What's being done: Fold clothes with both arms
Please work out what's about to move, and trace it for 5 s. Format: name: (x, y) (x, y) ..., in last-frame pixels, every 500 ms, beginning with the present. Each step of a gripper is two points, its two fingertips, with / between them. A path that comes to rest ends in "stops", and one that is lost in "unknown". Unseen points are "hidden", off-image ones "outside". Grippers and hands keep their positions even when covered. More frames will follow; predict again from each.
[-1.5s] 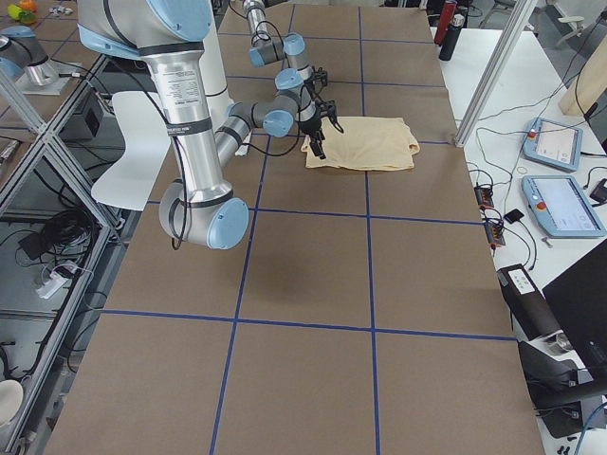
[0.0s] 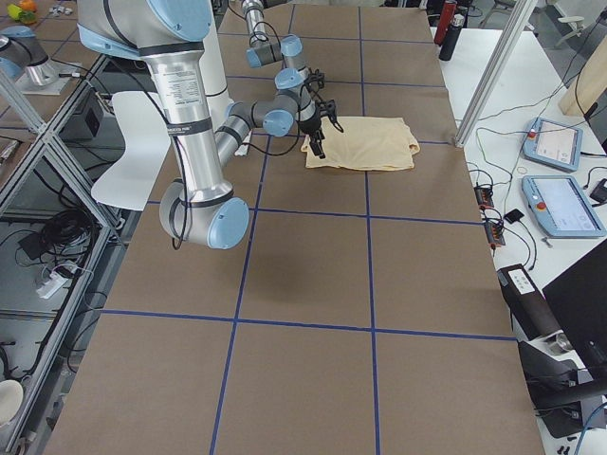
pale yellow shirt: (361, 143) (361, 143) (361, 143) (361, 143) (361, 143) (361, 143) (361, 143) (361, 142) (362, 142) (351, 139) (326, 136)
robot's left gripper: (310, 120)/(310, 120) (310, 119)/(310, 119) (310, 119)/(310, 119) (310, 118)/(310, 118) (310, 118)/(310, 118) (310, 118)/(310, 118) (310, 118)/(310, 118) (310, 118)/(310, 118) (310, 116)/(310, 117) (302, 102)/(302, 102) (285, 89)/(285, 89)
robot's right gripper: (322, 140)/(323, 157) (316, 138)/(314, 155) (317, 148)/(313, 163) (318, 147)/(314, 161) (318, 149)/(314, 162) (317, 150)/(313, 161) (316, 151)/(313, 160) (315, 153)/(315, 154) (316, 148)/(316, 149) (305, 138)/(305, 139) (284, 127)/(284, 127)

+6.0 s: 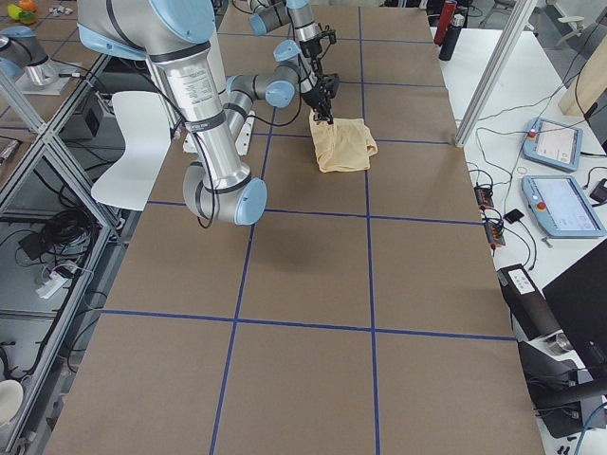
pale yellow shirt: (341, 140) (345, 141) (348, 142) (351, 142) (353, 143) stops
robot's left gripper: (323, 87)/(323, 87) (346, 89)/(346, 89) (359, 100)/(359, 100) (361, 103)/(361, 104) (361, 88)/(360, 96) (363, 48)/(357, 58) (370, 2)/(361, 13) outside outside outside outside
robot's right gripper: (332, 123)/(332, 123) (353, 123)/(353, 124) (366, 133)/(366, 133) (374, 136)/(374, 137) (388, 125)/(387, 137) (390, 131)/(392, 149) (371, 188)/(379, 211) (325, 263)/(328, 294) (304, 280)/(304, 313) stops

